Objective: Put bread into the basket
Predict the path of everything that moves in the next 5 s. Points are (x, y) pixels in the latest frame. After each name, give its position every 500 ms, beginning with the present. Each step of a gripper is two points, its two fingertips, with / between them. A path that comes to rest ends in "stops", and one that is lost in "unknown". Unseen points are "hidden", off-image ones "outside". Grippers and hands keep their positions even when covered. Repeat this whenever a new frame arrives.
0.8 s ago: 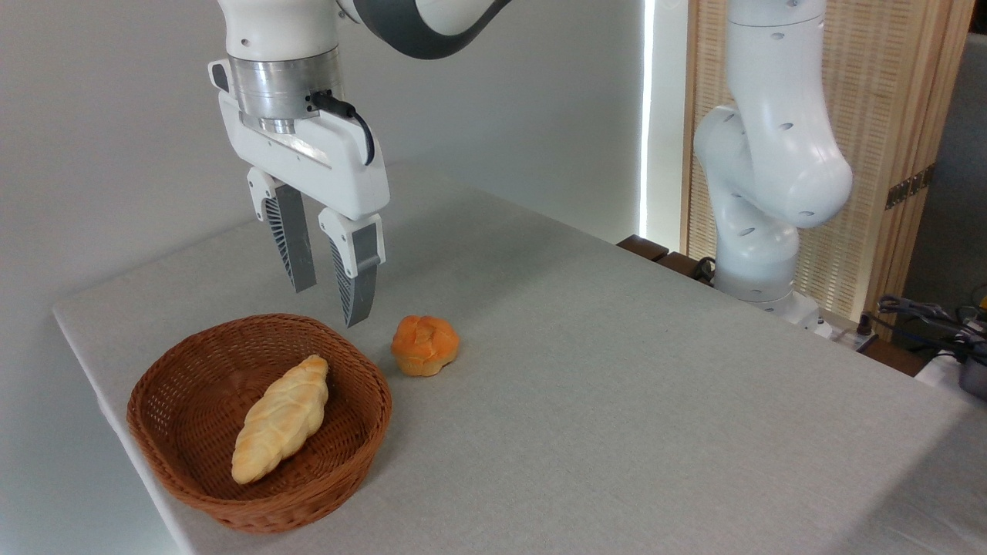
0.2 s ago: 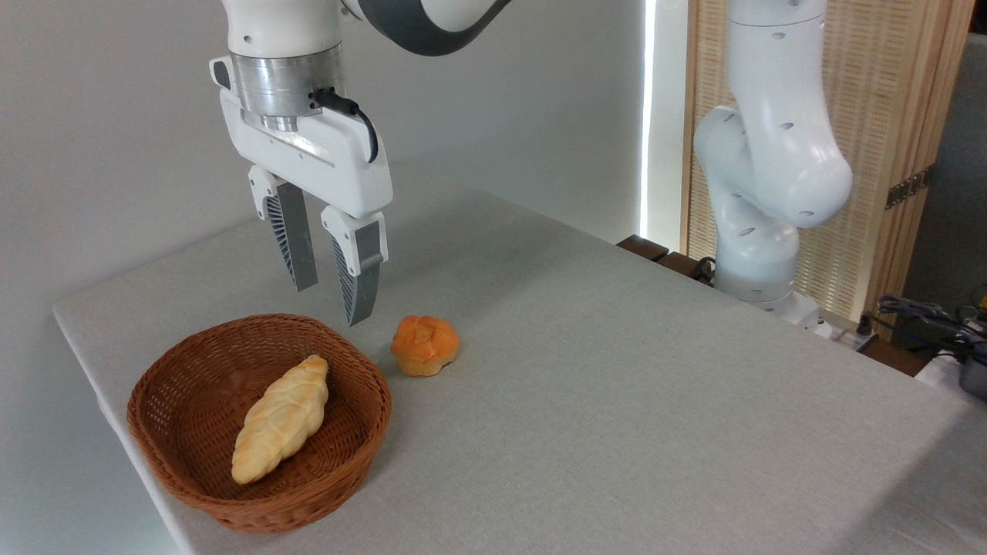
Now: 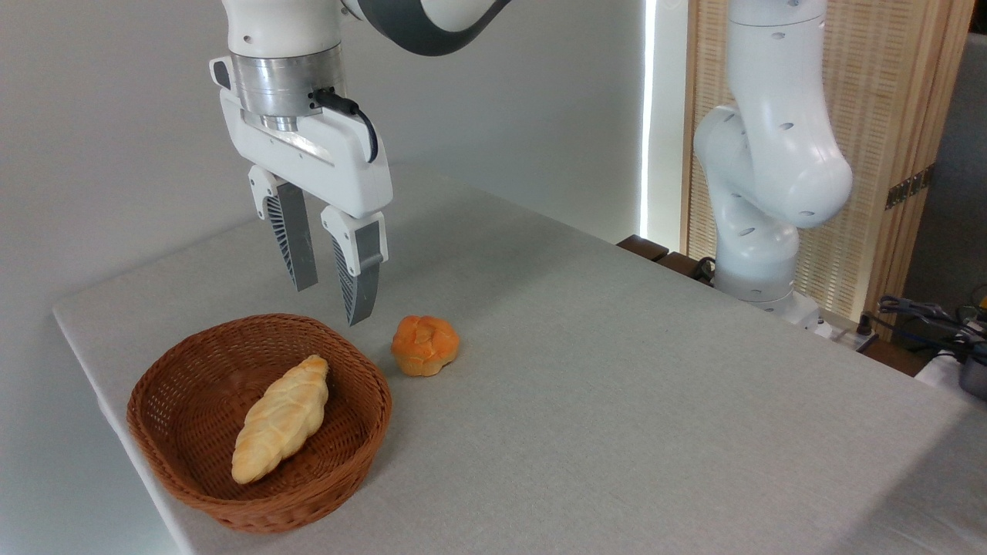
round orange bread bun: (426, 344) (426, 344) (426, 344) (426, 344) (423, 342) (423, 344) (376, 316) (331, 304) (298, 347) (293, 362) (290, 372)
robot gripper: (305, 288)/(359, 322) (322, 288)/(373, 322) (381, 301)/(421, 331) (406, 325)/(443, 355) (402, 331)/(440, 362) (412, 342)/(432, 358) (365, 312)/(386, 329) (319, 297)/(341, 316) (283, 332)/(310, 361) (270, 335)/(308, 368) (269, 326)/(315, 362)

